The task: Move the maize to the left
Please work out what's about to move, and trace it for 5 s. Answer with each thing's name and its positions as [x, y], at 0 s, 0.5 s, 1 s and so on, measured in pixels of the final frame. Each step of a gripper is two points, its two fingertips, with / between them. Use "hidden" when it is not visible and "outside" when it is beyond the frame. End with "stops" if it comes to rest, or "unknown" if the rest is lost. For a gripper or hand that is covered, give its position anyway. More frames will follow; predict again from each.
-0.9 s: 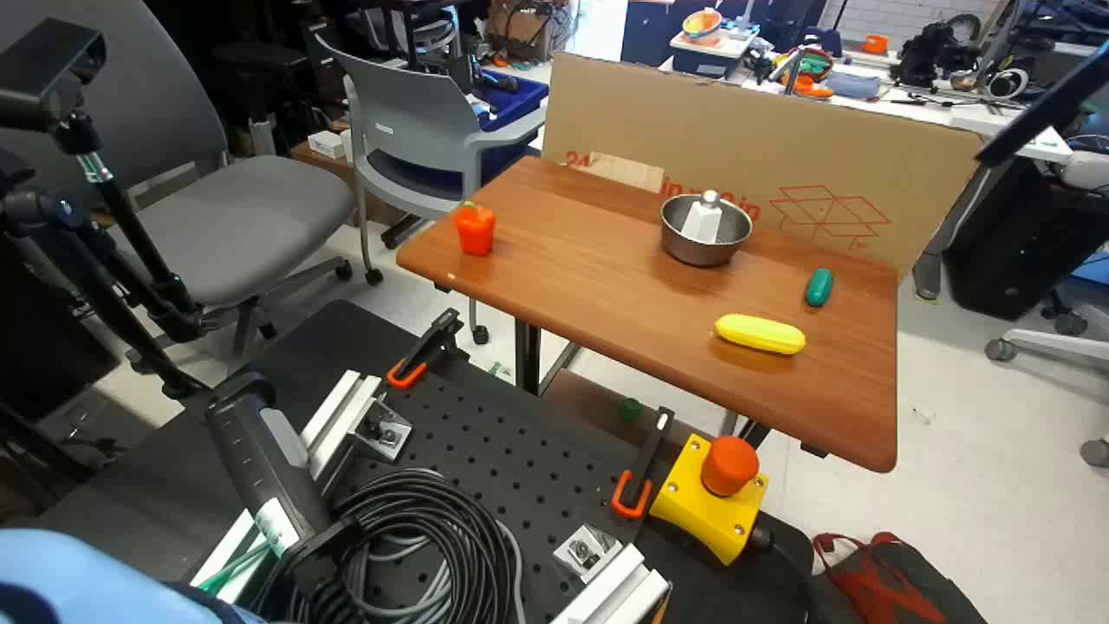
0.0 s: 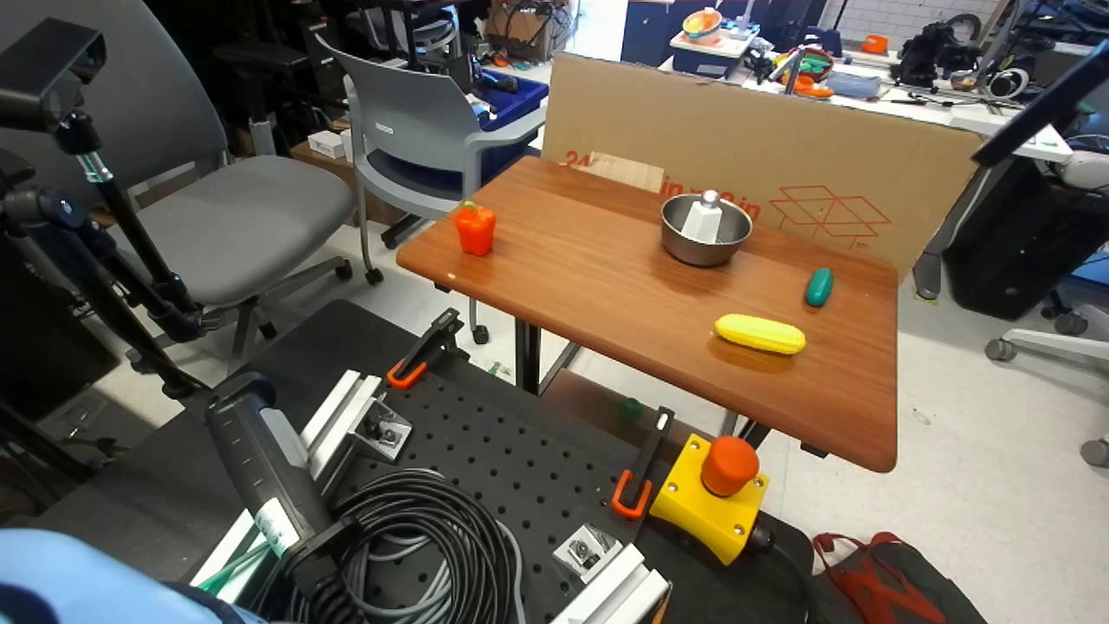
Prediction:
yellow toy maize: [761, 335] [761, 335] [761, 335] [761, 335] [761, 335] [761, 335] [759, 333] [758, 328] [708, 302] [634, 267] [560, 232]
gripper: [983, 159]/[792, 35] [876, 182]/[751, 82] [849, 253]/[774, 175] [838, 297]/[784, 231] [818, 341]/[775, 282] [802, 351]/[764, 299] [773, 364]/[746, 325] [765, 352]/[752, 334] [743, 318]/[723, 303] [630, 253]/[611, 241] [577, 245]/[560, 234]

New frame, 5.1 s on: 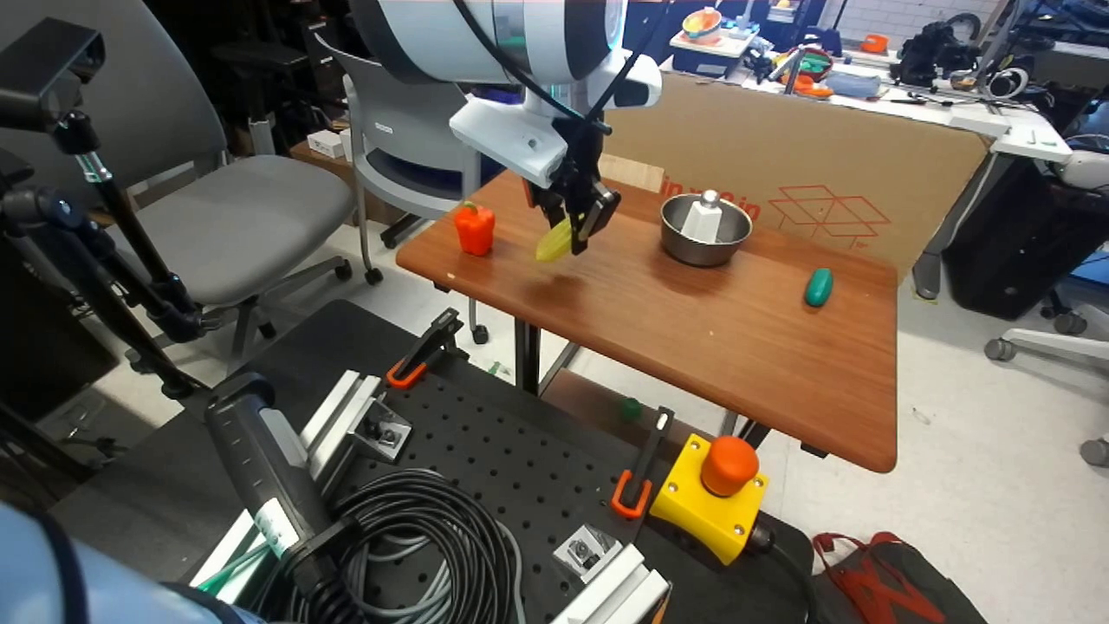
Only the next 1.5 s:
yellow toy maize: [560, 236] [571, 255] stops
gripper: [577, 250]/[560, 239] [588, 269]/[570, 260] [600, 274]/[557, 255] [600, 253]/[534, 224]

